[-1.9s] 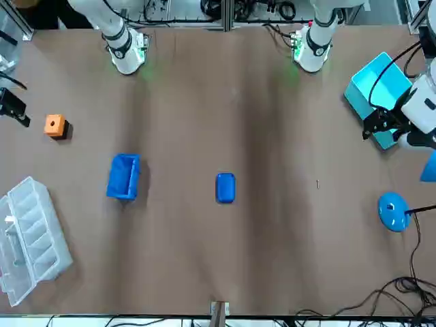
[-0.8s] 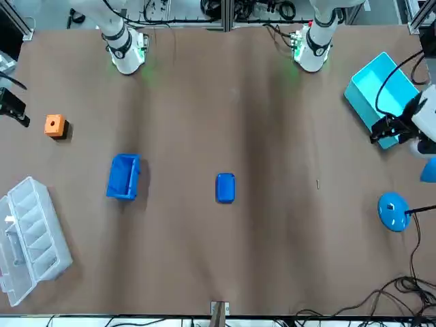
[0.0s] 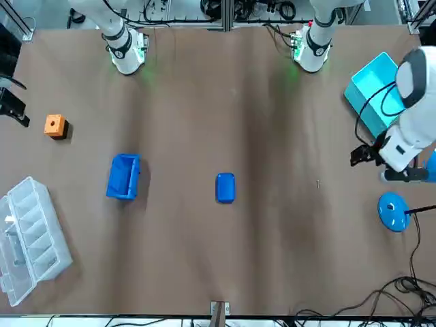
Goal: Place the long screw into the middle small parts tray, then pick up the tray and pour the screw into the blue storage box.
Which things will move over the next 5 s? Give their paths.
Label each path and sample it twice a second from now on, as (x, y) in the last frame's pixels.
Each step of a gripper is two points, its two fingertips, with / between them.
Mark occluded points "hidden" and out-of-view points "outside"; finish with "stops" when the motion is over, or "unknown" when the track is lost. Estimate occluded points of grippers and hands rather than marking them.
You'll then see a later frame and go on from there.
long screw: (317, 184) (317, 184) (317, 184) (317, 184) (317, 184) (318, 185) (318, 186) (318, 187) (292, 181) (277, 177) hidden
left gripper: (28, 126)/(29, 121) (28, 126)/(29, 121) (28, 126)/(29, 121) (28, 126)/(29, 121) (28, 126)/(29, 121) (28, 126)/(29, 121) (28, 126)/(29, 121) (27, 126)/(29, 121) (22, 125)/(24, 119) (28, 125)/(30, 119) (51, 127)/(53, 121)
right gripper: (352, 166)/(351, 160) (334, 178)/(332, 172) (317, 185)/(315, 179) (313, 187)/(311, 181) (312, 186)/(311, 181) (313, 187)/(312, 182) (316, 188)/(314, 184) (318, 189)/(317, 186) (292, 183)/(291, 180) (268, 180)/(267, 176) (248, 182)/(246, 178)

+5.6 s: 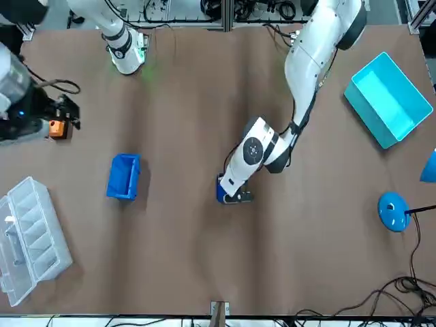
left gripper: (78, 129)/(80, 123) (95, 129)/(97, 123) (129, 135)/(130, 129) (162, 147)/(163, 141) (187, 162)/(188, 156) (212, 177)/(212, 170) (220, 183)/(222, 176) (221, 185)/(224, 178) (221, 185)/(223, 179) stops
right gripper: (223, 184)/(221, 181) (224, 185)/(222, 180) (234, 187)/(232, 180) (266, 176)/(265, 169) (310, 156)/(309, 150) (354, 137)/(352, 131) (363, 131)/(362, 124) (364, 129)/(362, 123) stops

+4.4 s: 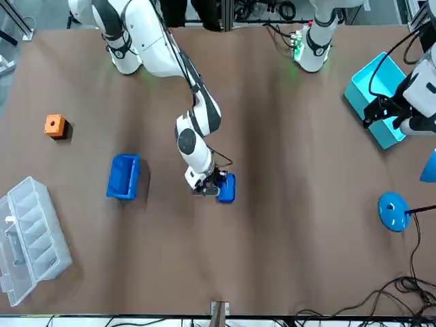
long screw: (225, 186) (228, 187) (230, 189) (218, 195) (173, 196) (133, 190) (120, 183) (114, 176) (109, 169) hidden hidden
small blue parts tray: (225, 188) (228, 189) (230, 191) (218, 197) (173, 198) (133, 191) (120, 184) (114, 177) (108, 169) (109, 167) (111, 166)
left gripper: (221, 185)/(223, 181) (222, 186)/(224, 182) (224, 187)/(226, 183) (211, 191)/(213, 187) (165, 195)/(166, 191) (123, 191)/(124, 187) (111, 184)/(112, 180) (106, 177)/(107, 173) (101, 169)/(102, 166) (102, 167)/(103, 164) (104, 166)/(105, 163)

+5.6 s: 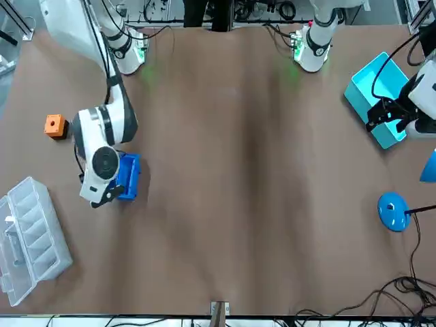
small blue parts tray: (114, 165) (114, 165) (114, 166) hidden (148, 170) (176, 180) (216, 184) (219, 187) stops
left gripper: (106, 166)/(108, 163) (107, 167)/(108, 164) (109, 167)/(109, 164) (117, 166)/(118, 163) (137, 164)/(138, 161) (168, 175)/(169, 172) (208, 179)/(208, 176) (213, 183)/(213, 178) (214, 183)/(215, 178) (202, 187)/(203, 178) (159, 183)/(161, 175)

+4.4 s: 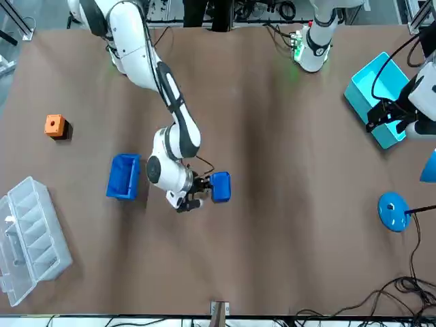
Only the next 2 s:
left gripper: (210, 187)/(211, 178) (169, 187)/(171, 178) (117, 168)/(120, 159) (69, 142)/(72, 133) (45, 127)/(47, 121)

